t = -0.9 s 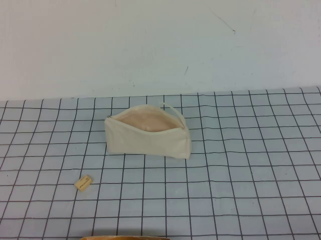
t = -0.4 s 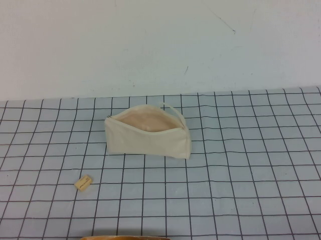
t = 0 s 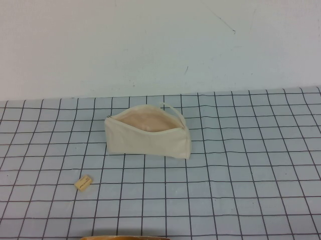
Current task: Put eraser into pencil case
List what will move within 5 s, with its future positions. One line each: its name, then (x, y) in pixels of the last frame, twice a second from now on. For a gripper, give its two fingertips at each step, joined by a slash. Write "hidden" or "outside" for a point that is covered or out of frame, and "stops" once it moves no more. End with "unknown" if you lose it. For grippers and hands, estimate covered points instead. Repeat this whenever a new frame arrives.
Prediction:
small yellow eraser: (83, 183) (83, 183) (83, 183) (83, 183) (83, 183) (83, 183) (86, 165) (125, 126) hidden hidden hidden
robot's left gripper: outside outside (3, 201)/(3, 201) (46, 169)/(47, 170) (69, 175)/(90, 184) (75, 176)/(91, 184) (77, 182)/(84, 185) (129, 94)/(136, 96) (133, 102)/(152, 108) (107, 101)/(107, 101) (62, 167)/(62, 167)

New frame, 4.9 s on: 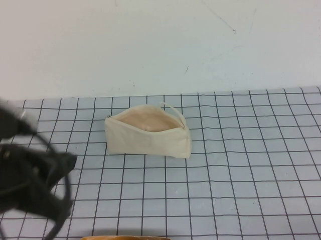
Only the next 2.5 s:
robot's left gripper: (70, 160)/(70, 160) (8, 188)/(8, 188) outside outside stops

